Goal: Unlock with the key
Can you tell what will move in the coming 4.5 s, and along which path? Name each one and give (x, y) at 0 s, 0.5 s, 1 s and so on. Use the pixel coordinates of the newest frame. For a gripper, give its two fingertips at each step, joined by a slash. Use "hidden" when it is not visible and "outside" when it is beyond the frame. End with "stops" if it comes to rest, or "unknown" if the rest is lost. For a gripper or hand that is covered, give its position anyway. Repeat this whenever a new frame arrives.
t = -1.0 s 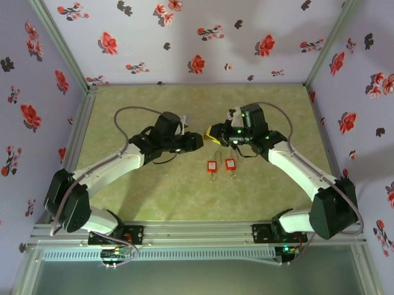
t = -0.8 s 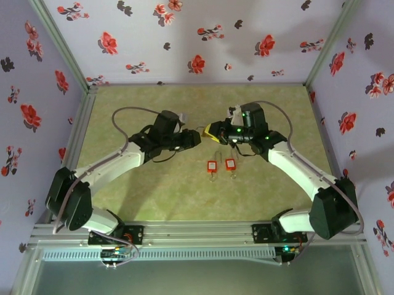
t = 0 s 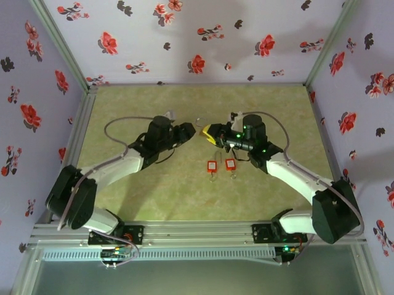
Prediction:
brass padlock: (203, 129) (200, 136) (193, 160) hidden hidden hidden (188, 167) stops
robot's left gripper: (188, 132)/(194, 128) (170, 143)/(177, 133) (155, 147)/(166, 138) (148, 152)/(160, 143) (145, 156)/(159, 147) (140, 146)/(159, 139) (114, 139)/(135, 134) (114, 144)/(135, 144) (115, 137)/(135, 138) (114, 137)/(134, 138)
robot's right gripper: (204, 131)/(205, 133) (200, 138)/(201, 140) (193, 162)/(194, 164) (188, 166)/(191, 172) (182, 163)/(187, 177) (205, 135)/(222, 150) (282, 135)/(305, 145) (276, 141)/(297, 147) (265, 139)/(286, 143) (270, 136)/(290, 141)

